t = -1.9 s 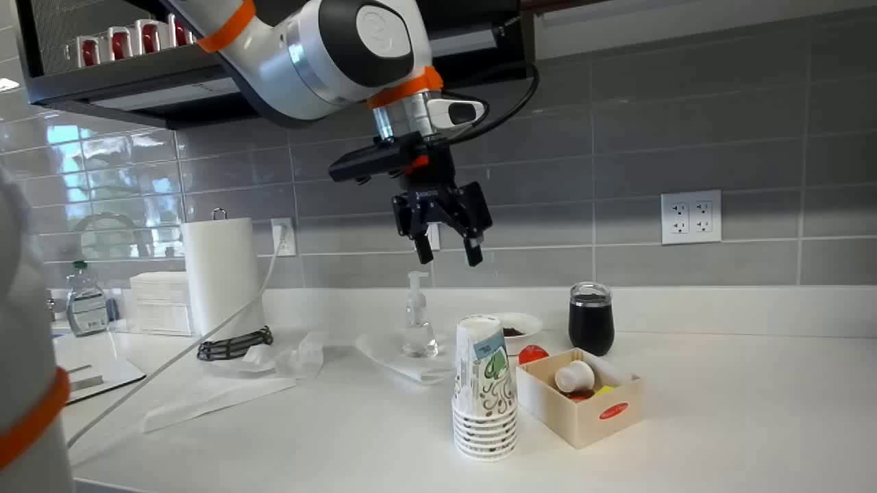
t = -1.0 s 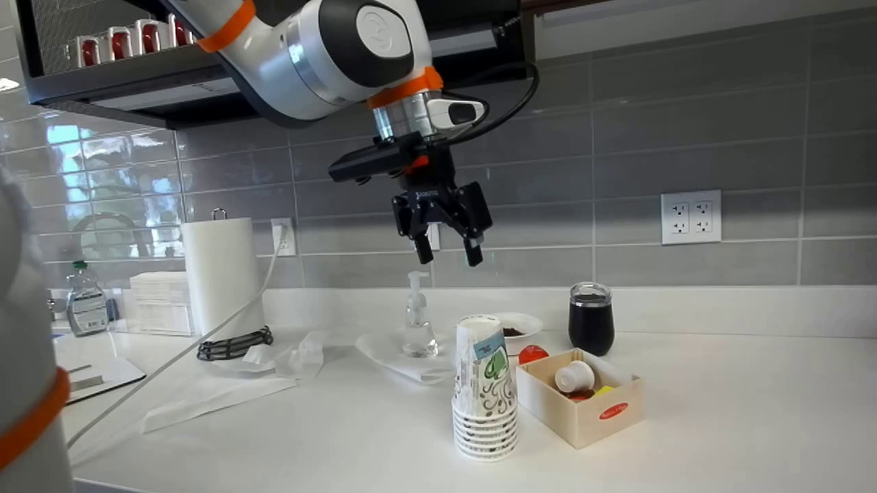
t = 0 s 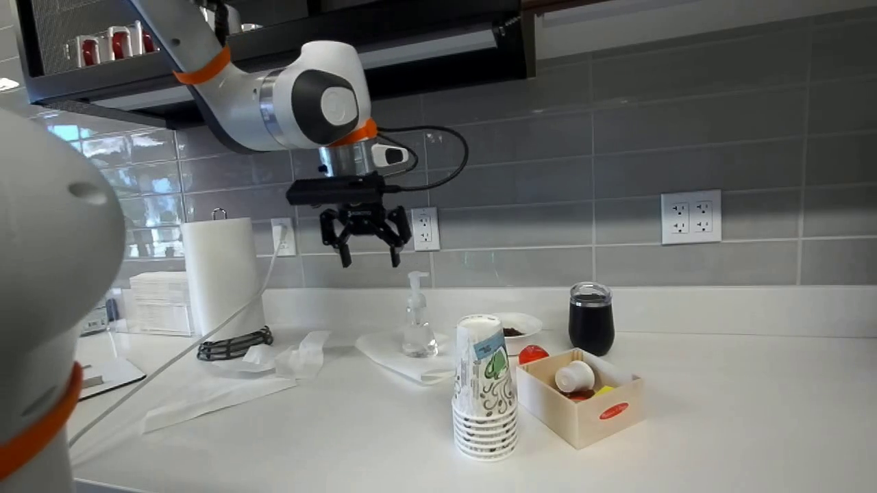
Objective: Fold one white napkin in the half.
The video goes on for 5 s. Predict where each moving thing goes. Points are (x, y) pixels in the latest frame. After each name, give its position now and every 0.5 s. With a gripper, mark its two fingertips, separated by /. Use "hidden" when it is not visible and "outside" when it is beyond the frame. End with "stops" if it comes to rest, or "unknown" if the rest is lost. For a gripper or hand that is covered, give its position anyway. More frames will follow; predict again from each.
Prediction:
gripper: (394, 264)/(348, 266) (330, 284)/(284, 282) (337, 314)/(293, 307) (342, 335)/(299, 328) (338, 351)/(297, 342) (335, 357)/(295, 349) (331, 359)/(296, 352) (315, 363)/(303, 360) (310, 360)/(310, 360) (317, 352)/(316, 352) (334, 343)/(333, 343)

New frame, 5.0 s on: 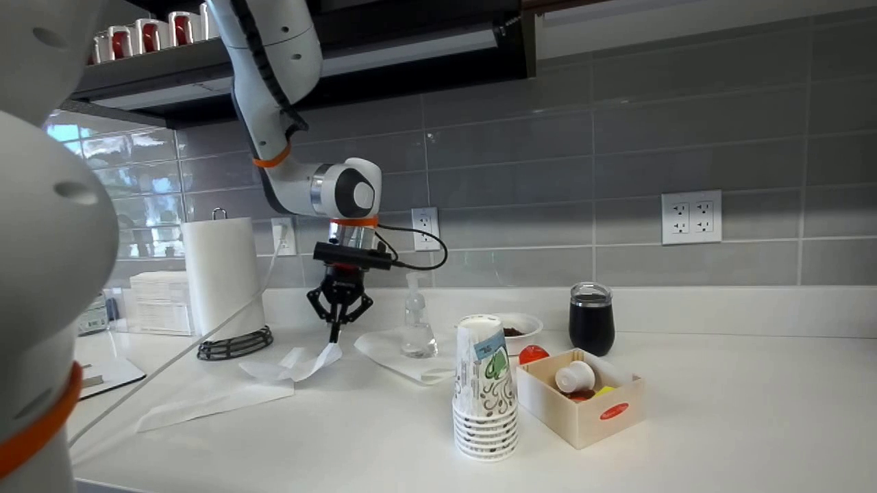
white paper napkin: (293, 366) (319, 364) (341, 364) (348, 368) (349, 374) (338, 381) (328, 384) (318, 389) (303, 397) (298, 402) (311, 400)
gripper: (334, 343)/(333, 343) (350, 337)/(349, 337) (357, 333)/(356, 334) (359, 330)/(358, 330) (346, 349)/(346, 349) (338, 353)/(337, 354) (325, 350)/(324, 350) (309, 353)/(309, 353) (284, 364)/(284, 364) (255, 391)/(255, 391) (263, 409)/(262, 409)

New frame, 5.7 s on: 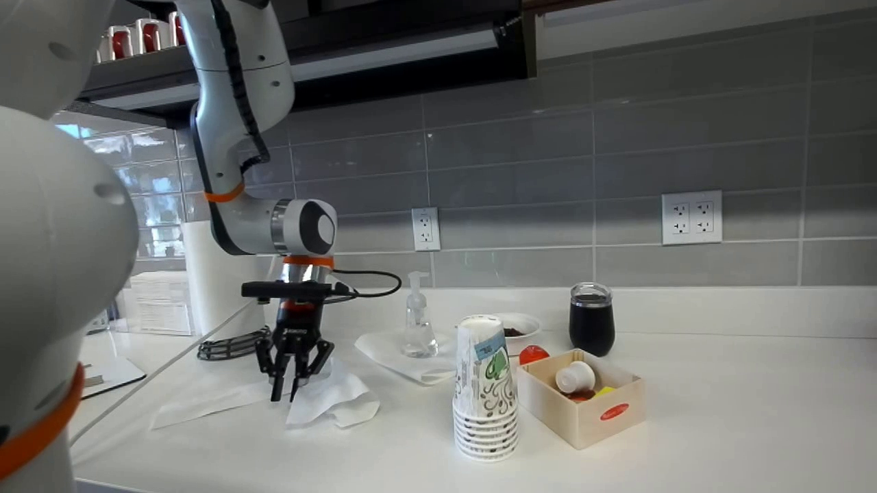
white paper napkin: (330, 397) (340, 396) (338, 397) (338, 397) (338, 397) (338, 397) (340, 398) (345, 400) (348, 397) (344, 390) (344, 390)
gripper: (297, 401)/(280, 401) (305, 392)/(260, 388) (292, 373)/(243, 361) (306, 365)/(257, 356) (332, 378)/(286, 375) (359, 372)/(317, 372) (367, 384)/(325, 382) (374, 396)/(333, 392) (376, 399)/(336, 395) (369, 366)/(328, 363) (366, 323)/(323, 324)

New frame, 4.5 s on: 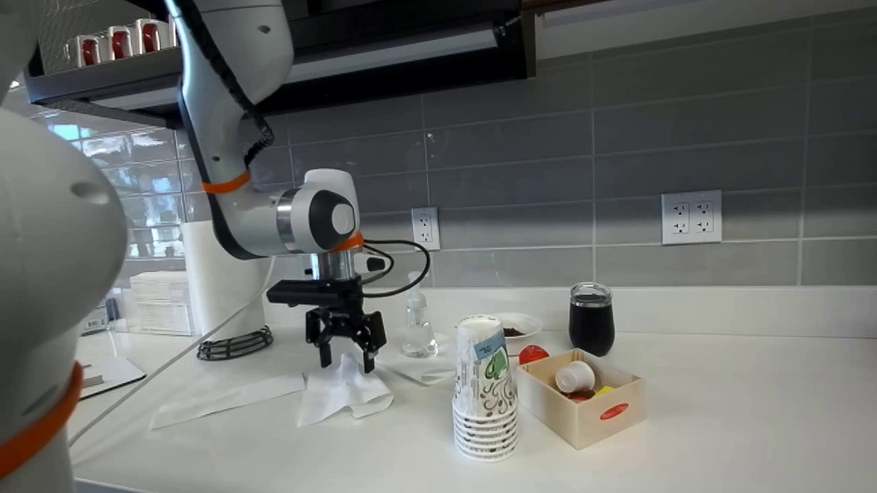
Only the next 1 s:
gripper: (370, 369)/(329, 366) (366, 325)/(323, 326) (367, 311)/(322, 313)

